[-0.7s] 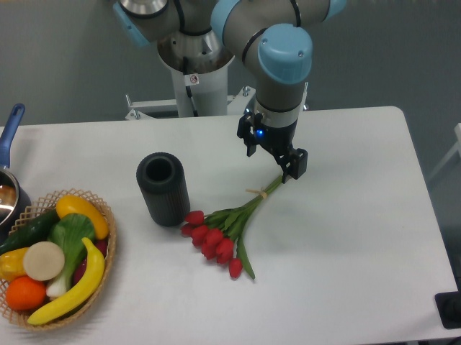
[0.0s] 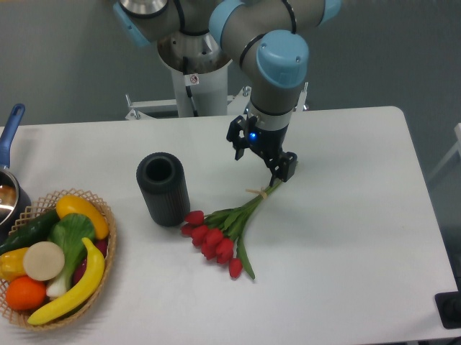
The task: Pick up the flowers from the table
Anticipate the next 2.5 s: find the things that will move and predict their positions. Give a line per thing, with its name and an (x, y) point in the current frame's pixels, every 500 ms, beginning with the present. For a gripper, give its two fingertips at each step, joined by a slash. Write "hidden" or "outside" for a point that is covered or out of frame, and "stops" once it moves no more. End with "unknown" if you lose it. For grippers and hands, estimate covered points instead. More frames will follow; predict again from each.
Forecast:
bunch of red tulips: (233, 222) (233, 222) (233, 222) (234, 222) (240, 223) (249, 219)
robot gripper: (238, 159)/(272, 185) (228, 175)/(261, 199) (223, 203)/(256, 226) (220, 216)/(246, 233) (232, 220)/(243, 228) (242, 216)/(253, 224)

